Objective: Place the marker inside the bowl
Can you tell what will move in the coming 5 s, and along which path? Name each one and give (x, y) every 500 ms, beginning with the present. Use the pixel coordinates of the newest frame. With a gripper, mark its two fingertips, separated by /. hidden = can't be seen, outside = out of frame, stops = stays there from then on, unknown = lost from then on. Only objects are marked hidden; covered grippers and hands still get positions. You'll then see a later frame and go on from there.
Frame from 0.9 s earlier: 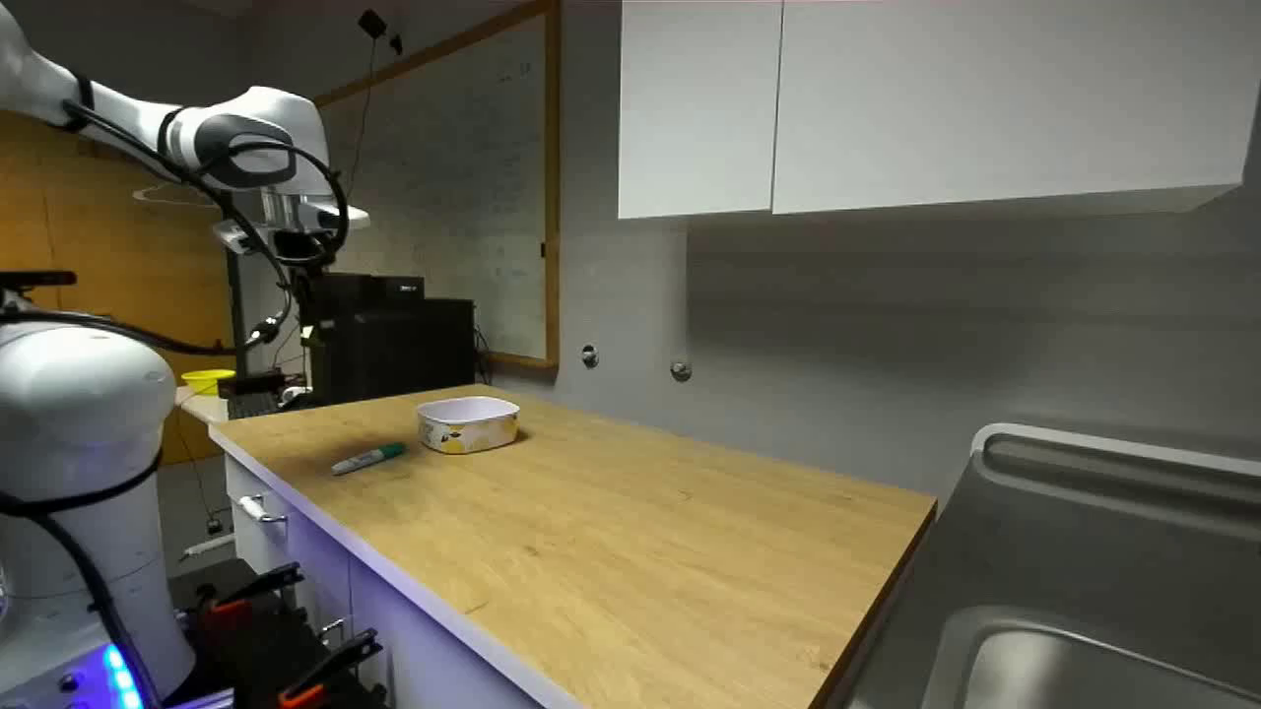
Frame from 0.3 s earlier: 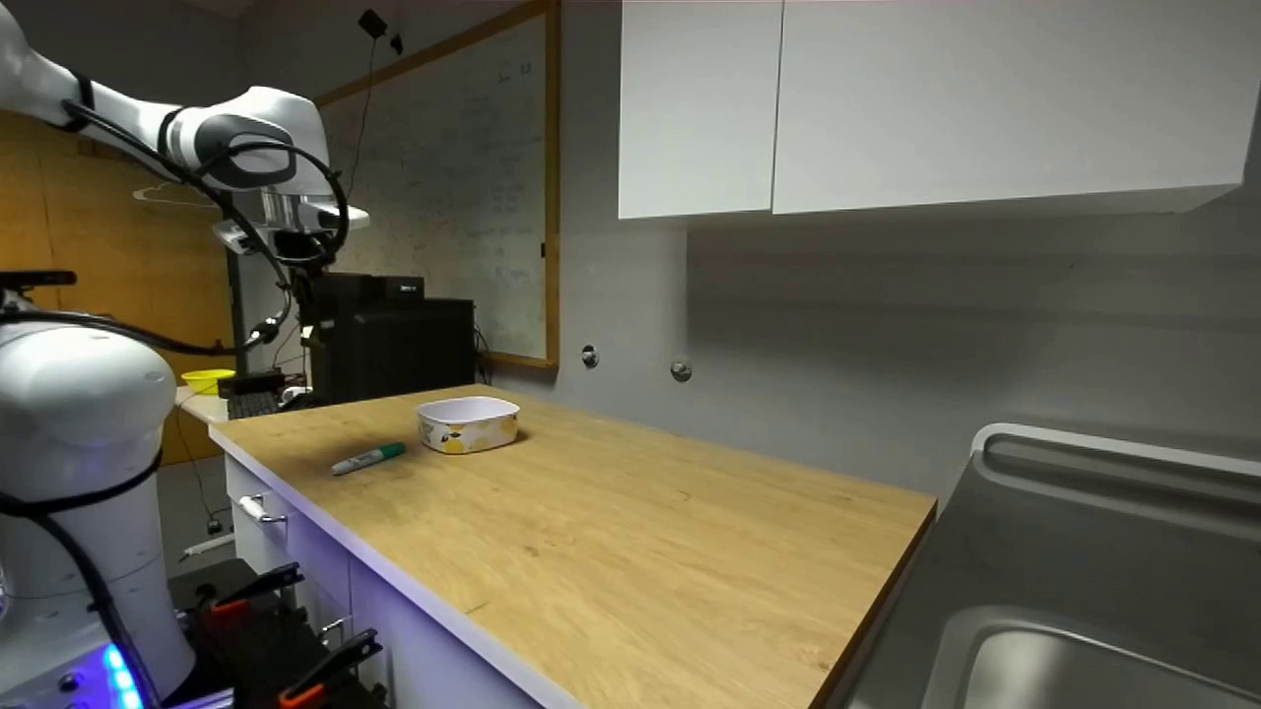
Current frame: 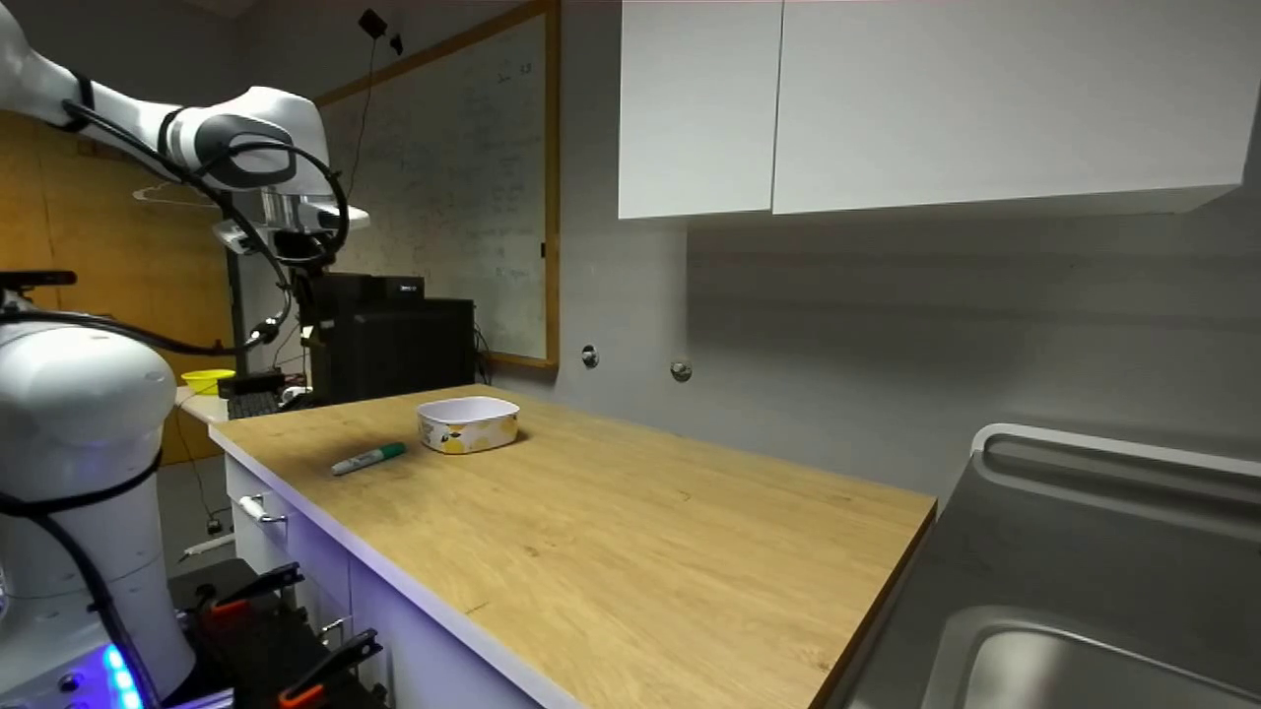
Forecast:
green-capped marker: (368, 459) (368, 459) (368, 459) (368, 459) (368, 459) (368, 459) (368, 459) (368, 456) (368, 453) (362, 421) (359, 396)
gripper: (329, 339)/(312, 324) (338, 350)/(323, 336) (353, 397)/(339, 386) (352, 431)/(334, 423) (362, 444)/(342, 436) (385, 454)/(364, 444) (398, 463)/(381, 453) (401, 459)/(396, 456) (400, 455)/(395, 452) (389, 420)/(385, 416) (384, 398)/(379, 394)

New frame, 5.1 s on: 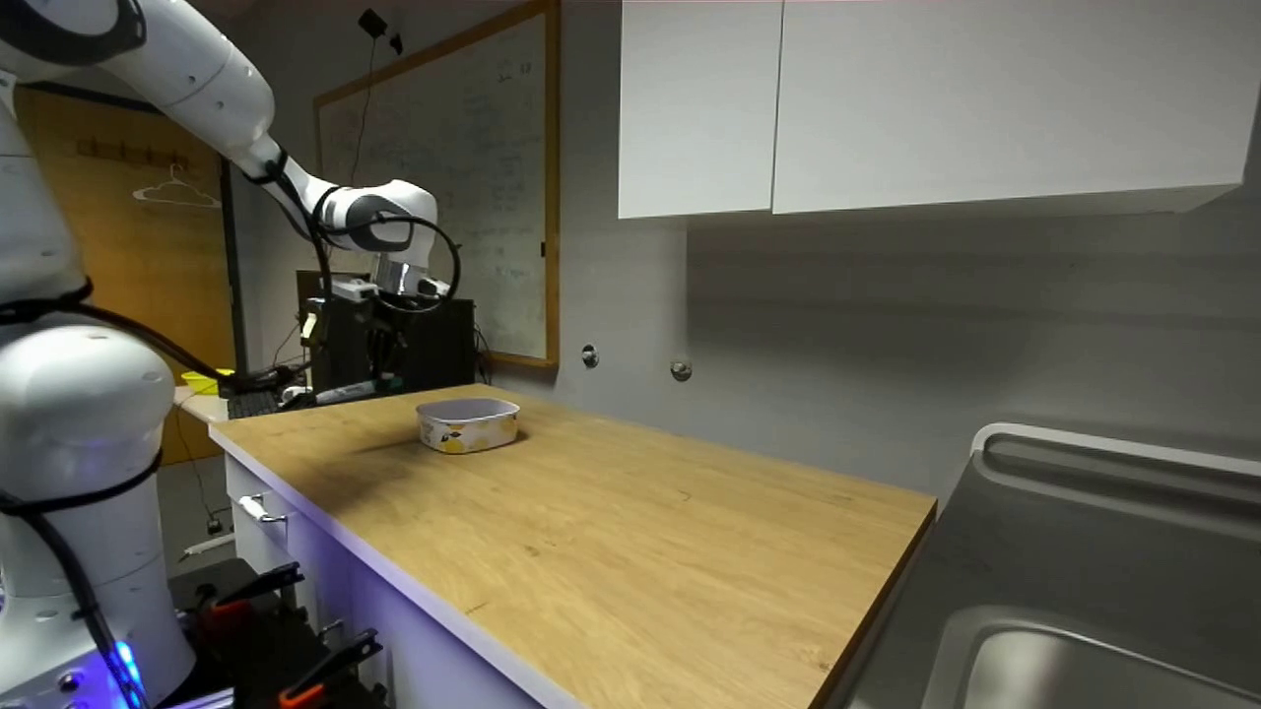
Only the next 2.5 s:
green-capped marker: (359, 390) (382, 373) (406, 360) (436, 373) (445, 394) hidden
gripper: (383, 390)/(378, 387) (393, 361)/(387, 358) (432, 355)/(425, 354) (460, 370)/(455, 369) (467, 397)/(461, 396) (464, 400)/(457, 398)

